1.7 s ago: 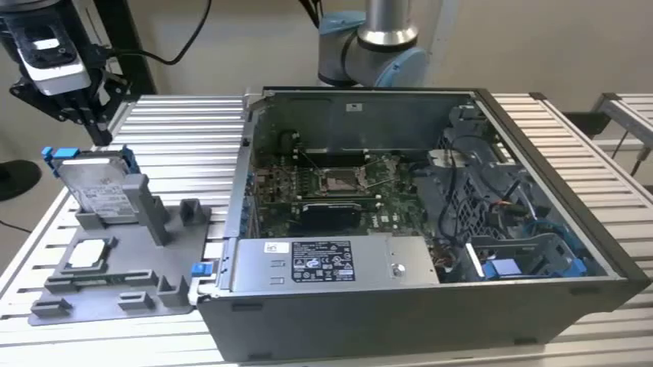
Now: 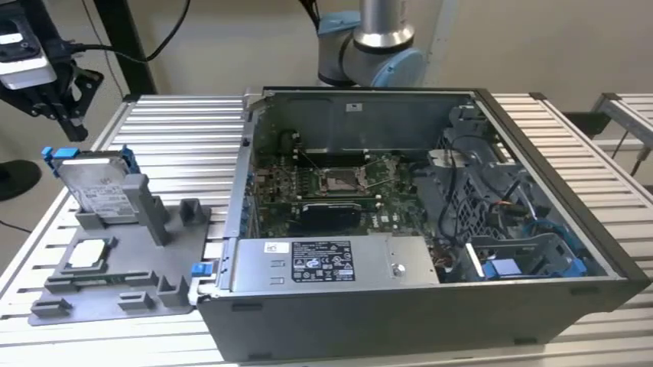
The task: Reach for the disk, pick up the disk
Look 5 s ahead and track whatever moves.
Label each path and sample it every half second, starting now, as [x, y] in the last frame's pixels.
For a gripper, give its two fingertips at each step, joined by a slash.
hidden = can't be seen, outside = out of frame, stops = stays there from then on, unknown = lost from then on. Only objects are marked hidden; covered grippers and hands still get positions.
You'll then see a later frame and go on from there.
black two-finger gripper: [75, 140]/[83, 138] [67, 139]/[74, 137] [57, 139]/[64, 137] stops

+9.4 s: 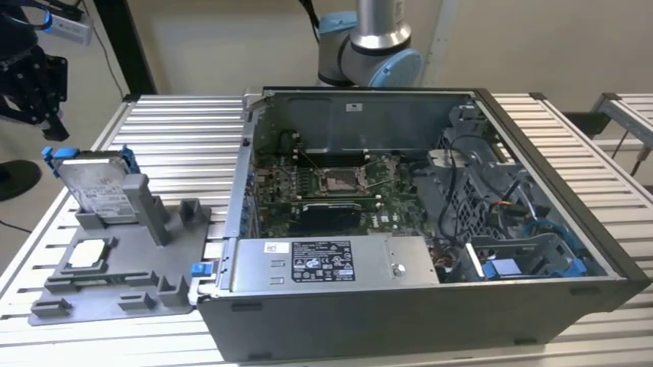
black two-finger gripper: [56, 141]/[60, 137] [56, 141]/[60, 137] [56, 142]/[59, 138] [56, 143]/[59, 139] [56, 143]/[59, 139] [54, 145]/[61, 138] [50, 148]/[65, 134] [44, 152]/[68, 128] [46, 155]/[70, 132] [49, 158]/[72, 135] [52, 161]/[74, 138]

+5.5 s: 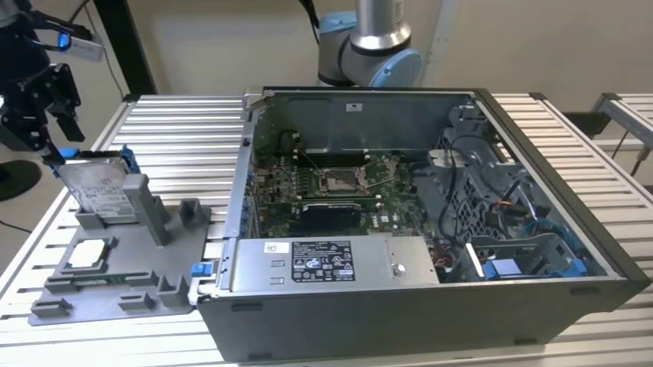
black two-finger gripper: [54, 164]/[77, 141] [58, 169]/[80, 146] [61, 174]/[83, 151] [65, 179]/[86, 155] [68, 183]/[89, 160] [71, 187]/[92, 164] [74, 192]/[94, 168] [76, 194]/[96, 170] stops

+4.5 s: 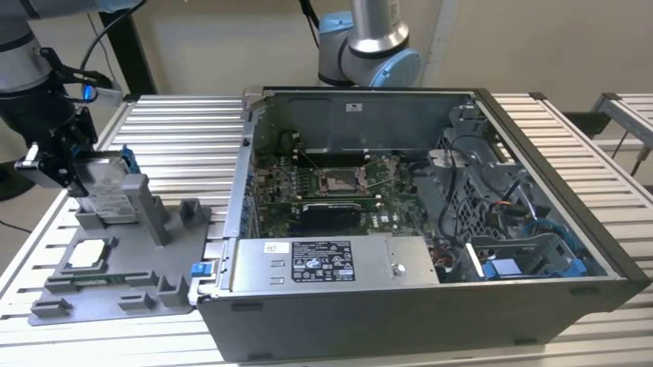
hard disk in blue caddy: [103, 188] [103, 188] [103, 188] [103, 188] [103, 186] [102, 184] [101, 181] [99, 178] [97, 174] [96, 170] [94, 167]
black two-finger gripper: [79, 196]/[98, 172] [80, 195]/[96, 174] [81, 193]/[95, 176] [82, 192]/[93, 179] [82, 190]/[92, 178] [80, 188]/[90, 176] [78, 186]/[88, 174] [75, 182]/[85, 170] [72, 178]/[82, 166] [69, 174]/[79, 161] [66, 170]/[77, 158]

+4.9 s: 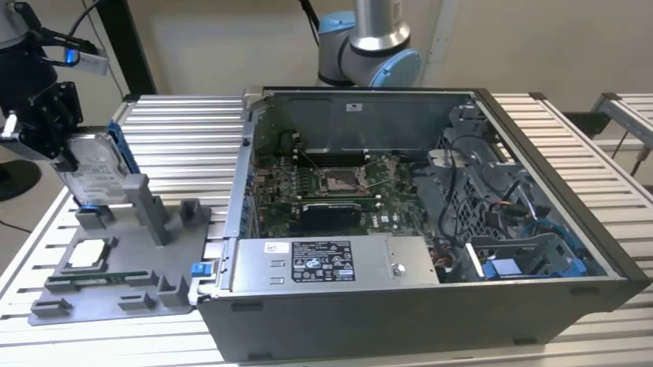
hard disk in blue caddy: [94, 167] [93, 165] [91, 161] [89, 158] [87, 154] [85, 150] [83, 147] [80, 142] [77, 137] [75, 132] [72, 126]
black two-finger gripper: [66, 170]/[77, 158] [64, 168]/[75, 155] [61, 163]/[72, 151] [59, 159]/[70, 147] [57, 155]/[68, 143] [54, 152]/[66, 139] [52, 148]/[63, 136] [48, 143]/[59, 131] [44, 139]/[56, 126] [41, 134]/[53, 121] [38, 128]/[49, 116]

